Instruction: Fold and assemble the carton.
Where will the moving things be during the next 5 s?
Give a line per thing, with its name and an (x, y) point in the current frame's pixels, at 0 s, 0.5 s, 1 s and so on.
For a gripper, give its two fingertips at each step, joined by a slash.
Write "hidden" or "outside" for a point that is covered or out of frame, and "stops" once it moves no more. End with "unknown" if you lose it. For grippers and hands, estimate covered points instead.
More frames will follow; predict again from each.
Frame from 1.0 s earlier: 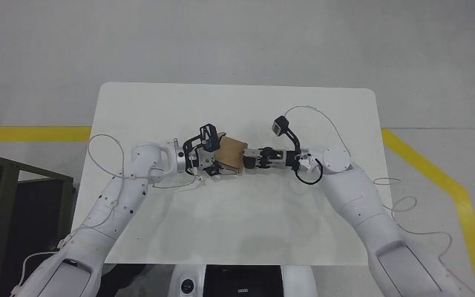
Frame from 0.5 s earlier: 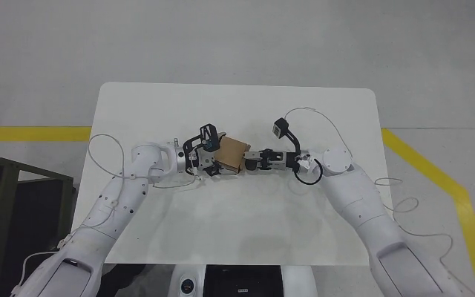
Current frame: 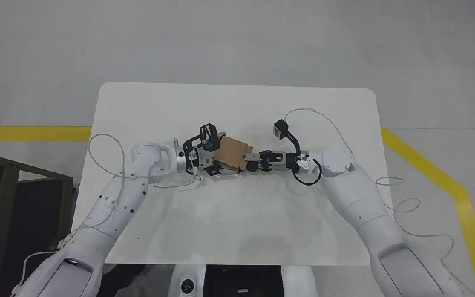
robot's left gripper: (225, 134)/(235, 174) (225, 135)/(236, 175) (226, 135)/(236, 176) (225, 135)/(236, 176) (225, 135)/(235, 175) (225, 135)/(236, 176) (225, 135)/(236, 176) (218, 130)/(229, 171) (198, 118)/(213, 155) (179, 89)/(201, 121) (165, 74)/(189, 101)
robot's right gripper: (244, 157)/(245, 162) (245, 157)/(247, 163) (241, 156)/(243, 161) (242, 154)/(245, 159) (245, 154)/(248, 159) (239, 159)/(242, 164) (236, 157)/(238, 162) (244, 153)/(248, 162) (262, 150)/(262, 151) (290, 122)/(294, 112) (319, 103)/(328, 94)

